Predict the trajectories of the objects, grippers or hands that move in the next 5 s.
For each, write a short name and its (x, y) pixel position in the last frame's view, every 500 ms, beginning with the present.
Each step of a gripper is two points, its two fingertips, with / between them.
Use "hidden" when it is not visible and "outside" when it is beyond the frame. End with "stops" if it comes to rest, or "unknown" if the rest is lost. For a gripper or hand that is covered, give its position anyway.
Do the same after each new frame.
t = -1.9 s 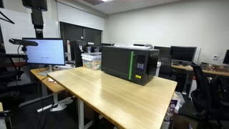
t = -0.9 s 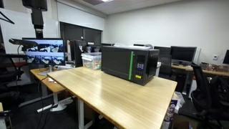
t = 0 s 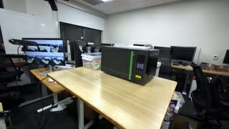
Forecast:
gripper: outside/(56, 10) outside outside outside outside outside outside/(53, 3) (63, 23)/(57, 28) (66, 52)/(62, 52) (64, 66)/(60, 64) (73, 71)/(68, 68)

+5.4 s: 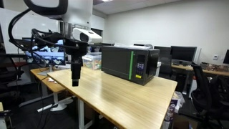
gripper: (75, 86)/(75, 76) (76, 97)/(80, 81) (74, 115)/(83, 93) (72, 119)/(83, 96) (69, 126)/(83, 100) outside/(85, 117) outside/(91, 111) outside/(88, 113) outside/(88, 118) outside outside

